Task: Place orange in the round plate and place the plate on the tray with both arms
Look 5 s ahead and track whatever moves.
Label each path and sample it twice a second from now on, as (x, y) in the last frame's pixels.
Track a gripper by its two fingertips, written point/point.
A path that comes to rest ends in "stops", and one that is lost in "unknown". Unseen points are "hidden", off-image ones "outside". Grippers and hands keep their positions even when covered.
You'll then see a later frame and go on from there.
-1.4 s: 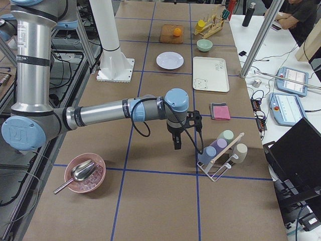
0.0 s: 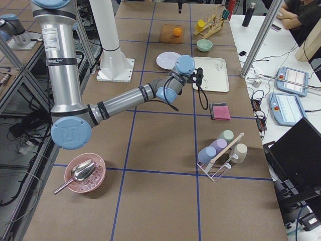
orange: (177, 32) (177, 32) (177, 32) (177, 32) (178, 33) (177, 38) (176, 46) (173, 53) (170, 58) stops
robot's left gripper: (178, 11)/(179, 14) (177, 19)/(178, 23) (177, 26)/(178, 30) (177, 30)/(178, 34) (176, 32)/(177, 37) (178, 35)/(180, 39) (175, 45)/(177, 49) (168, 54)/(170, 58) (167, 55)/(170, 59) (168, 53)/(171, 57) (170, 51)/(173, 55)
robot's right gripper: (179, 75)/(178, 90) (175, 58)/(172, 72) (171, 55)/(169, 68) (171, 55)/(168, 68) (170, 55)/(168, 68) (170, 51)/(169, 64) (171, 54)/(170, 66) (170, 56)/(169, 67) (168, 58)/(167, 69) stops

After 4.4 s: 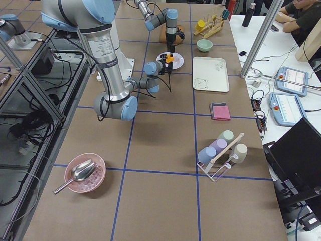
orange: (170, 58) (170, 58) (170, 58) (170, 56) (178, 51) (187, 46) (200, 50) (214, 61) (212, 67) stops
round white plate: (170, 61) (170, 61) (170, 60) (171, 58) (178, 53) (187, 48) (199, 52) (211, 61) (209, 68) stops
robot's left gripper: (168, 53)/(171, 58) (170, 51)/(172, 55) (170, 50)/(173, 54) (172, 47)/(175, 52) (177, 35)/(179, 38) (181, 24)/(182, 27) (184, 19)/(183, 22) stops
robot's right gripper: (167, 58)/(165, 69) (166, 59)/(165, 70) (167, 58)/(166, 69) (167, 57)/(166, 65) (168, 57)/(168, 58) (174, 52)/(174, 52) (198, 51)/(197, 51) (203, 62)/(203, 62) (199, 69)/(198, 69) (193, 66)/(189, 74) (192, 66)/(190, 78)

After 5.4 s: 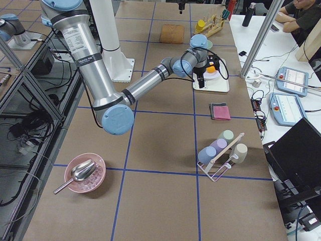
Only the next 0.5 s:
robot's left gripper: (182, 11)/(180, 15) (180, 5)/(178, 9)
robot's right gripper: (198, 76)/(201, 88) (197, 105)/(200, 119)

